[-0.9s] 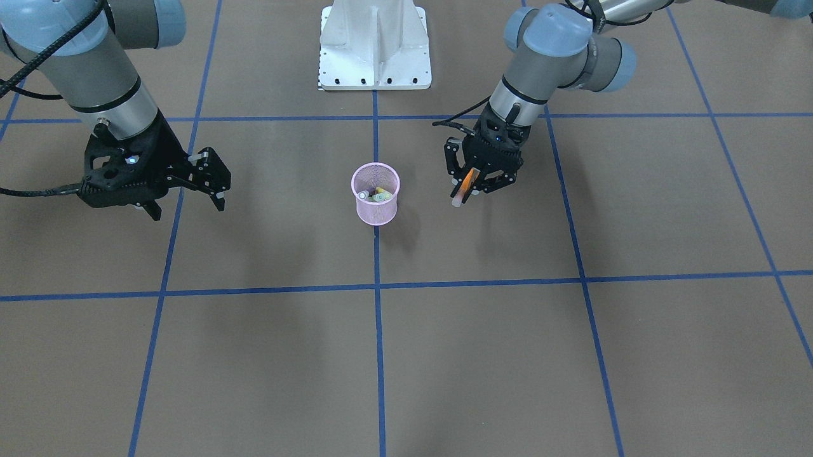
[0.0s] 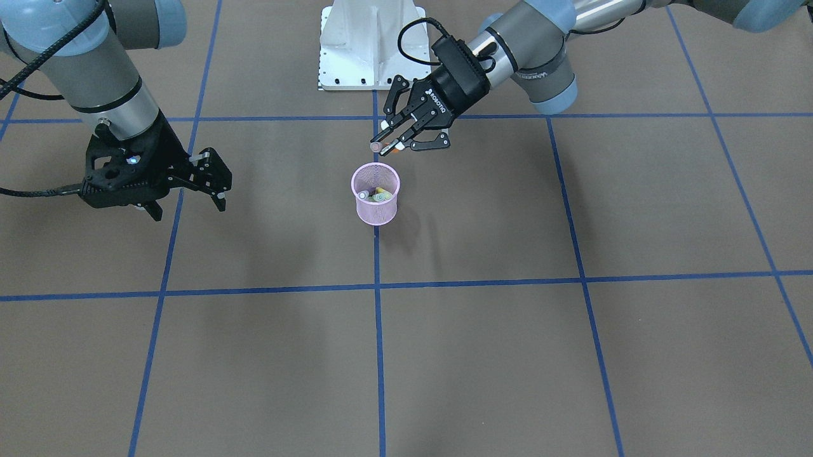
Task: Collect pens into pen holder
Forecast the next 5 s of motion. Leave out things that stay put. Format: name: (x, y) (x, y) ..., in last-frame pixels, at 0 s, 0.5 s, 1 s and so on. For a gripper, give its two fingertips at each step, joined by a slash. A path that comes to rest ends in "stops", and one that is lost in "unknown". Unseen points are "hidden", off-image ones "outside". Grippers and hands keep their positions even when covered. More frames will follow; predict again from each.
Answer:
orange highlighter pen: (389, 149) (389, 171) (380, 180) (373, 187) stops
robot's left gripper: (381, 153)/(375, 145) (380, 174)/(374, 166) (368, 173)/(362, 165) (372, 179)/(356, 157) (386, 186)/(356, 145) (430, 205)/(399, 171) (510, 216)/(472, 186) (655, 212)/(614, 182) (793, 187)/(743, 164) outside outside
robot's right gripper: (222, 208)/(163, 217) (222, 208)/(164, 217) (221, 209)/(163, 218) (221, 209)/(163, 218) (220, 209)/(161, 219) (172, 215)/(111, 227) (64, 212)/outside outside outside outside outside

